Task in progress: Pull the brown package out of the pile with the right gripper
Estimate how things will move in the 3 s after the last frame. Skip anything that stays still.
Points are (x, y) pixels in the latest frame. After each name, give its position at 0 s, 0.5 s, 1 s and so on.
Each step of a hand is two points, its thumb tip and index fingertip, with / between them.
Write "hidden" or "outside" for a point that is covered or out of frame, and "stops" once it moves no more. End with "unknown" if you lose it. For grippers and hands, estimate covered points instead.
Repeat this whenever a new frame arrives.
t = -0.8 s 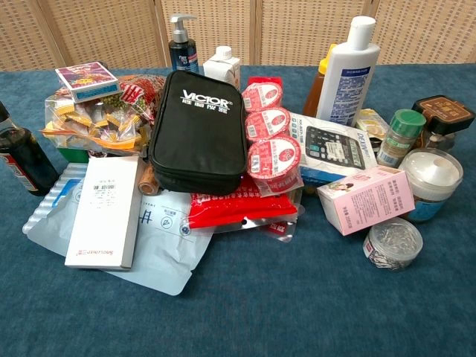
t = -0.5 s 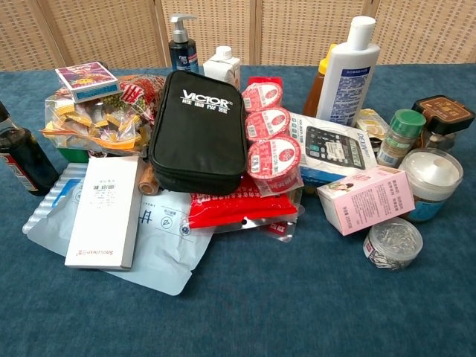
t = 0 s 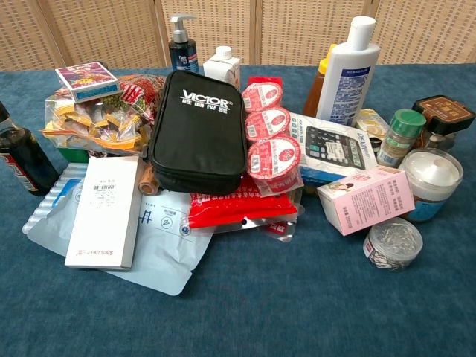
brown-lidded jar package: (437, 128) (437, 128) (437, 128) (440, 131) (445, 123) (455, 78) (463, 31)
right robot hand: outside (467, 133)/(467, 72) (431, 138)/(436, 77) (428, 138)/(436, 91) (434, 125)/(441, 87) (445, 105)/(448, 67) outside

